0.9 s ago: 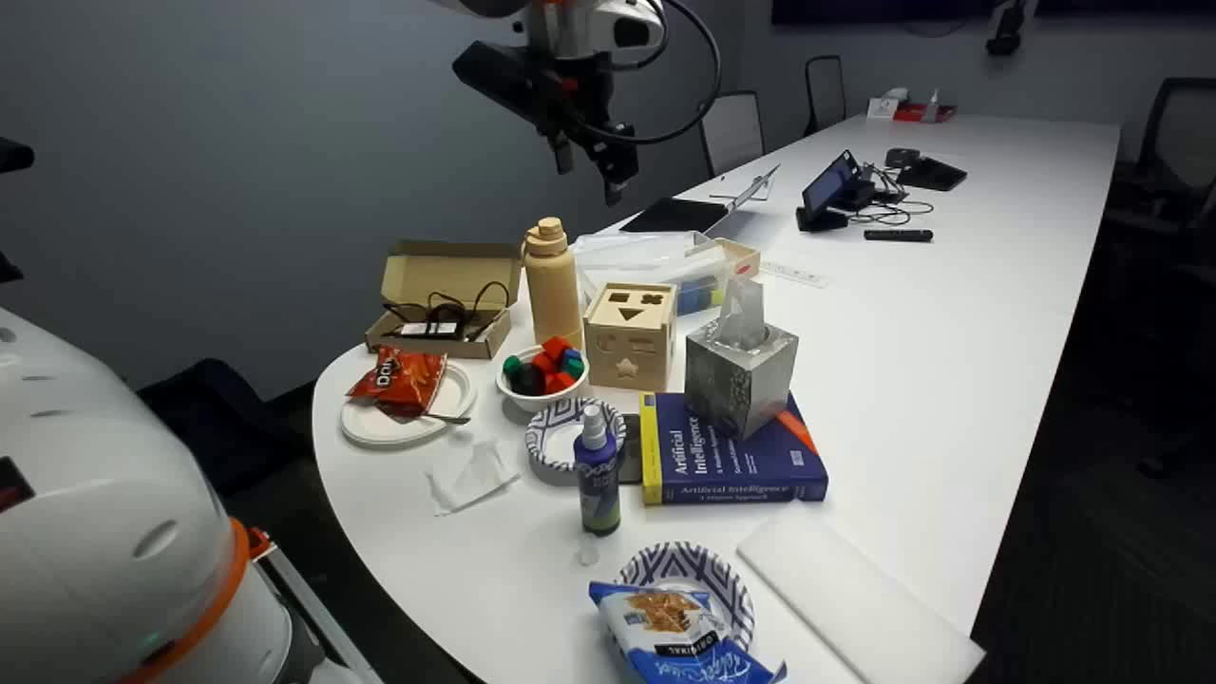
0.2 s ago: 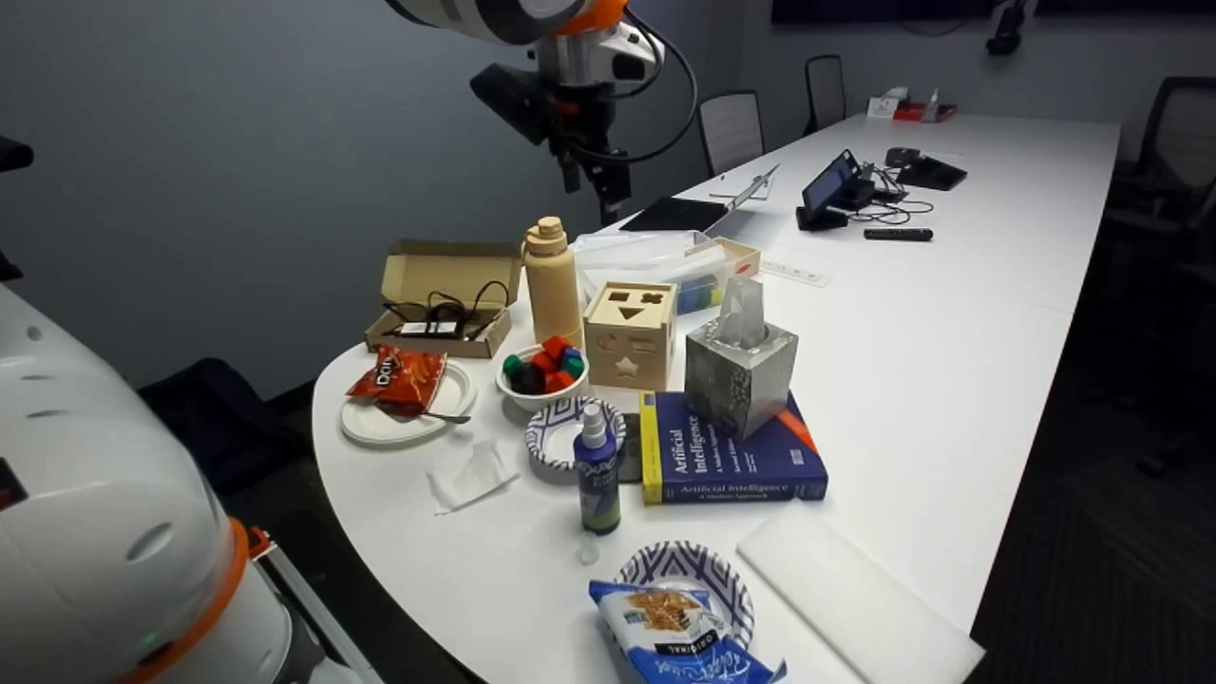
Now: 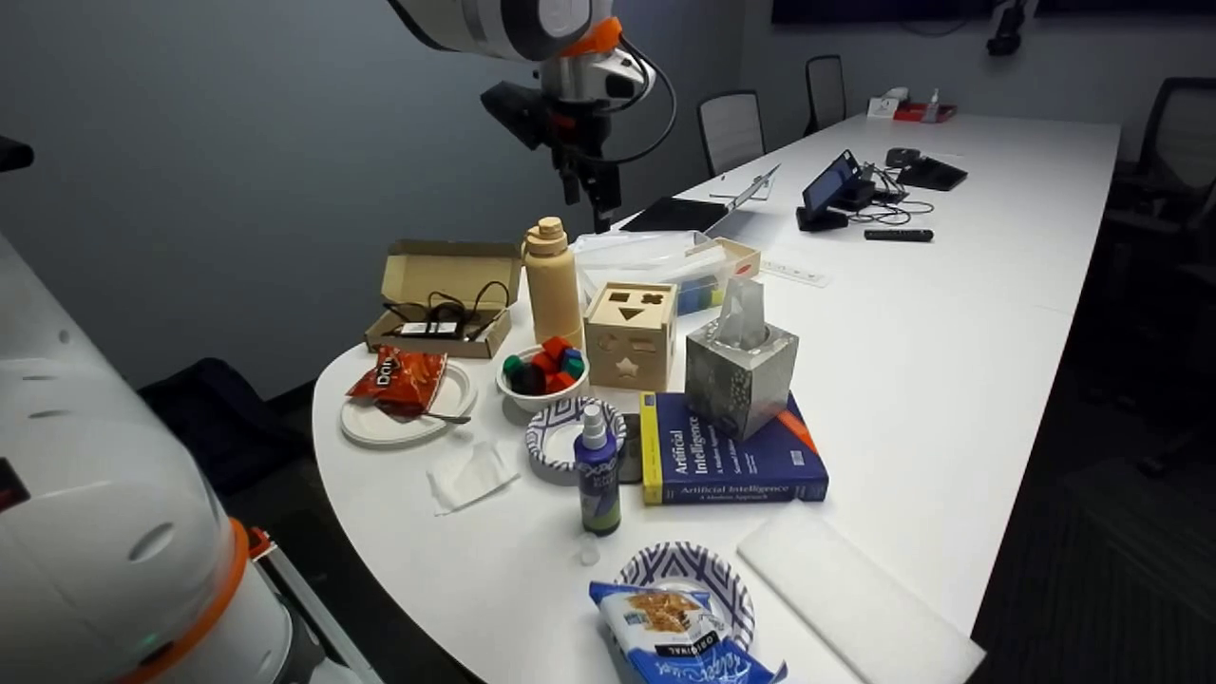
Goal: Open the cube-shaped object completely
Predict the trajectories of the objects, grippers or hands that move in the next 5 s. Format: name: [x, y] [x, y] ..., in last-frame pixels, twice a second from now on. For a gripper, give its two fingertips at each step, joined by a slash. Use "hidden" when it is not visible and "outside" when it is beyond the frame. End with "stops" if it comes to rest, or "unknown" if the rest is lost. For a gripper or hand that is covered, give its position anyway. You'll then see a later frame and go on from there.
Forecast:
gripper: [603, 232]/[574, 206] [617, 256]/[602, 242] [616, 274]/[605, 264] [623, 294]/[614, 283] [623, 302]/[614, 291] [622, 306]/[614, 294] [623, 307]/[616, 296] [627, 311]/[622, 300] stops

